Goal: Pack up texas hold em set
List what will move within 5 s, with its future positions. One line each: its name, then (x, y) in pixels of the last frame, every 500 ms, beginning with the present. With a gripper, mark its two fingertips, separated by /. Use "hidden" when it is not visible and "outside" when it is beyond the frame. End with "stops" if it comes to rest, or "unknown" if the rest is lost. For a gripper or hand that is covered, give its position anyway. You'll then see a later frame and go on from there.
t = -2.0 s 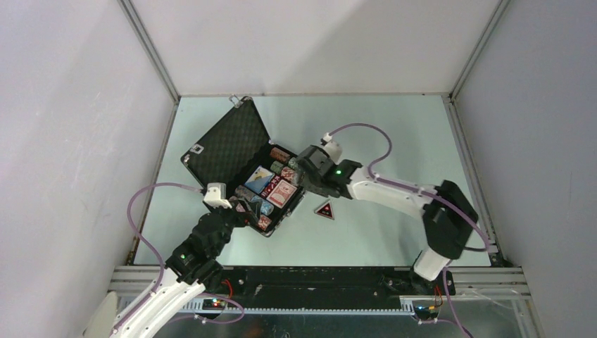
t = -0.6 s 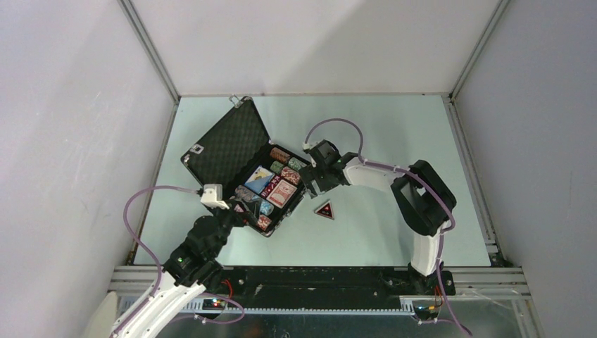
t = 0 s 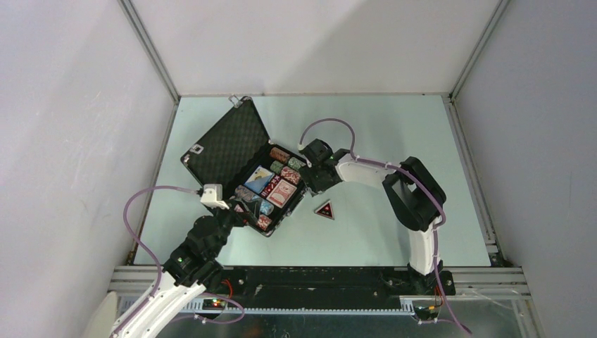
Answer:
clear round dealer button: (320, 186) (320, 186) hidden hidden hidden hidden (259, 176) stops
robot's left gripper: (237, 198)/(259, 198) (237, 198)/(259, 198) (237, 198)/(259, 198) (237, 198)/(259, 198) (230, 199)/(252, 196) (223, 200)/(245, 194) (219, 201)/(239, 193) (219, 201)/(240, 192) (224, 198)/(246, 191) (230, 197)/(251, 192) (236, 196)/(257, 194)
robot's right gripper: (314, 193)/(328, 185) (312, 191)/(332, 181) (312, 189)/(326, 182) (309, 186)/(323, 177) (279, 173)/(294, 164) (255, 178)/(269, 168) (265, 188)/(286, 173) (304, 200)/(328, 189) (310, 209)/(335, 204) (313, 210)/(333, 206) (316, 211)/(333, 208)

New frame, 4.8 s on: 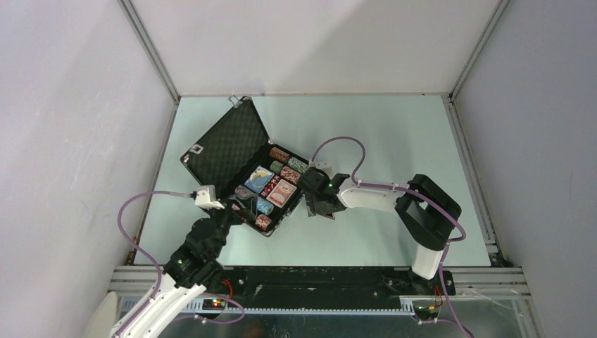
black poker case: (249, 166) (249, 166) (249, 166) (249, 166) (249, 166) (249, 166) (249, 166) (249, 166) (257, 174) (269, 187) (269, 187)
red and black triangular marker: (325, 210) hidden hidden hidden (279, 188) (275, 188) (274, 189) (274, 189) hidden hidden hidden
robot's left gripper: (233, 196)/(255, 193) (239, 196)/(260, 196) (243, 196)/(264, 199) (246, 196)/(267, 201) (249, 196)/(269, 202) (252, 192)/(271, 196) (203, 139)/(231, 133) (184, 134)/(203, 121) (212, 147)/(221, 138) (258, 184)/(265, 181) (256, 190)/(264, 187)
robot's right gripper: (315, 211)/(333, 208) (316, 211)/(332, 208) (302, 197)/(318, 192) (266, 183)/(281, 176) (270, 190)/(293, 179) (312, 187)/(337, 179) (322, 186)/(346, 178) (329, 195)/(351, 187) (329, 198)/(351, 190) (329, 198)/(351, 192) (320, 204)/(339, 197)

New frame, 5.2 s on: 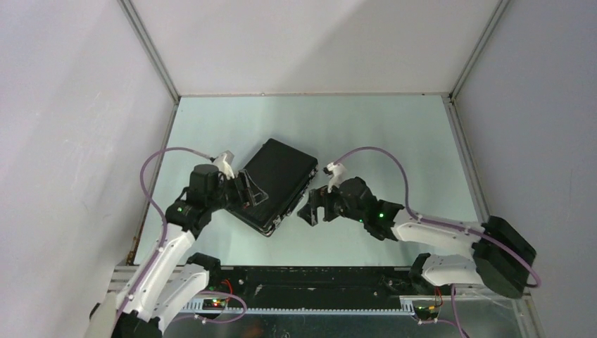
robot's left gripper: (252, 199)/(266, 195) (250, 205)/(266, 200) (249, 202)/(266, 198) (249, 202)/(266, 198) (250, 204)/(267, 199) (253, 208)/(269, 202) (259, 203)/(273, 198) (263, 200)/(276, 195) stops
robot's right gripper: (298, 212)/(317, 203) (271, 226)/(283, 218) (264, 228)/(279, 220) (265, 220)/(280, 213) (264, 220)/(275, 216) (270, 217)/(274, 217) (270, 218)/(275, 219) (268, 223)/(278, 223) (263, 222)/(275, 220) (270, 225)/(275, 226) (270, 223)/(282, 224)

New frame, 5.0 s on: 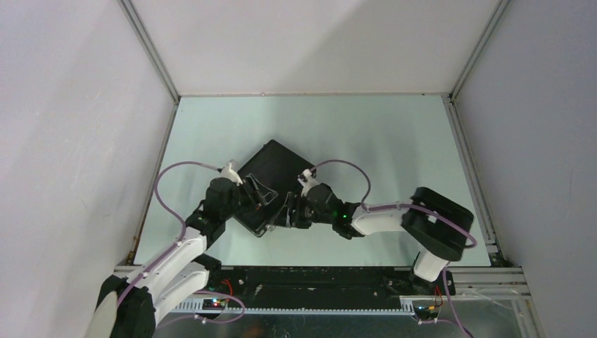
robot's left gripper: (264, 200)/(276, 195) (257, 202)/(265, 200) (272, 204)/(272, 204) (267, 208)/(267, 208) (266, 207)/(266, 207) (257, 212)/(257, 212) (256, 211)/(256, 211) (255, 212)/(255, 212) (274, 181)/(274, 181) (292, 173)/(292, 173) (293, 173)/(293, 173)
robot's right gripper: (272, 221)/(282, 222) (280, 224)/(280, 224) (276, 231)/(276, 231) (273, 232)/(273, 232) (266, 234)/(266, 234) (271, 222)/(271, 222) (272, 227)/(272, 227) (286, 215)/(286, 215) (321, 191)/(321, 191) (322, 174)/(322, 174) (314, 191)/(314, 191)

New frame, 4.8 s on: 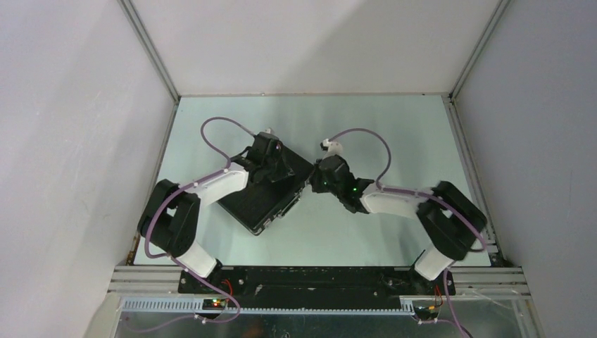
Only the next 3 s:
robot's left gripper: (293, 173)/(293, 173) (292, 173)/(292, 173) (249, 165)/(252, 164) (203, 175)/(230, 167) (185, 180)/(211, 170) (191, 171)/(217, 165) (190, 168)/(215, 161)
robot's right gripper: (311, 179)/(311, 179) (314, 192)/(314, 192) (351, 172)/(351, 172) (389, 172)/(418, 176) (398, 175)/(425, 177) (398, 171)/(423, 173) (401, 162)/(428, 166)

